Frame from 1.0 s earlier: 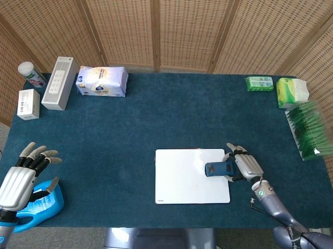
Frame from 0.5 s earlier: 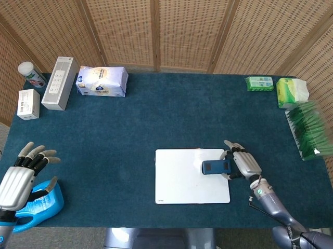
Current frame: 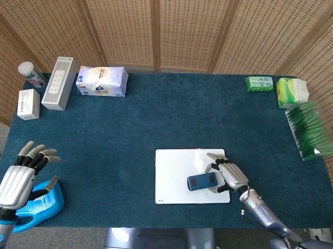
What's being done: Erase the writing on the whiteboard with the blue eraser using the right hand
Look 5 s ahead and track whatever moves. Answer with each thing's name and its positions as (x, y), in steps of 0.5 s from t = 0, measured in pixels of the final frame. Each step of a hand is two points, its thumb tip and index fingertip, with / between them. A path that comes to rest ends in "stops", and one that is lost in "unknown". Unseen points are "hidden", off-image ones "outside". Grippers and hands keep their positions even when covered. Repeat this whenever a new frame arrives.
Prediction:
blue eraser: (202, 182) (190, 191) (196, 184) (197, 180) (195, 179) (206, 172) (210, 172) (207, 177) (213, 162) (208, 157) (204, 159)
left hand: (56, 176)/(60, 159) (56, 176)/(59, 159) (55, 176)/(59, 159) (56, 177)/(60, 159) (54, 178)/(58, 160) (53, 178)/(57, 161) (53, 178)/(57, 160) (51, 178)/(55, 161) (51, 178)/(55, 161) (48, 178)/(52, 161) (47, 178)/(51, 161)
right hand: (209, 188)/(206, 172) (197, 198)/(193, 182) (203, 190)/(199, 175) (203, 186)/(199, 171) (202, 186)/(198, 170) (213, 178)/(210, 163) (216, 178)/(213, 162) (214, 184)/(210, 168) (219, 168)/(216, 153) (214, 163)/(211, 148) (210, 165)/(207, 150)

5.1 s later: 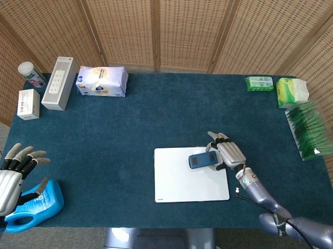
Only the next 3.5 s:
blue eraser: (203, 160) (214, 153) (226, 149) (236, 148) (233, 149) stops
left hand: (46, 178)/(50, 161) (48, 179)/(52, 162) (48, 180)/(52, 162) (46, 180)/(50, 162) (44, 180)/(47, 163) (37, 183)/(39, 165) (34, 186)/(35, 169) (32, 189)/(33, 173)
right hand: (210, 166)/(207, 151) (220, 160)/(219, 145) (231, 156)/(231, 141) (240, 155)/(241, 137) (239, 156)/(242, 125) (242, 160)/(242, 131) (261, 171)/(262, 146) (278, 183)/(281, 159)

